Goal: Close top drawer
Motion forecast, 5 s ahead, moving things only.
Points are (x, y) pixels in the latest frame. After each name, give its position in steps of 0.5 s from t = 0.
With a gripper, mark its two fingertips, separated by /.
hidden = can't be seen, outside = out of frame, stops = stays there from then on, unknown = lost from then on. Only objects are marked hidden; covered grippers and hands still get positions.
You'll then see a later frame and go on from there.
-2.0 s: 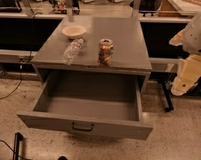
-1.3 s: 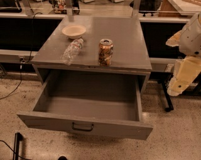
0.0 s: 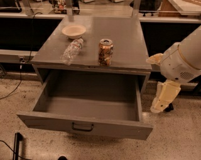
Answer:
gray drawer with black handle: (87, 105) (87, 105) (87, 105) (87, 105) (87, 105) (87, 105) (87, 105) (87, 104) (88, 101) (89, 96) (90, 94)
robot gripper with yellow fingers: (147, 61)/(154, 111) (133, 70)/(141, 121) (128, 76)/(136, 125) (125, 81)/(132, 129) (121, 91)/(125, 136) (119, 97)/(123, 138) (116, 104)/(118, 133) (115, 103)/(117, 129) (114, 102)/(116, 122) (114, 96)/(115, 113) (114, 92)/(114, 108)

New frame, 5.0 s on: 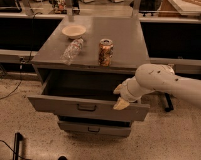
gray drawer with black handle: (90, 94) (90, 93) (90, 93) (90, 93) (90, 93) (90, 93) (90, 93) (91, 91) (91, 87) (92, 84) (92, 83)
robot gripper with yellow fingers: (114, 92)/(114, 108) (114, 92)/(114, 108) (113, 104)/(113, 113) (112, 115)/(112, 117) (111, 116)/(111, 118) (110, 118)/(110, 120) (110, 118)/(110, 120) (113, 112)/(113, 114) (118, 106)/(118, 108) (119, 101)/(120, 102) (120, 99)/(120, 101)

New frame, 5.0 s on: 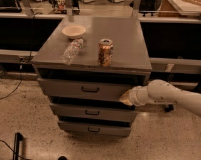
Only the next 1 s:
robot gripper with yellow fingers: (120, 99)/(120, 101) (118, 100)/(118, 102) (111, 103)/(112, 105)

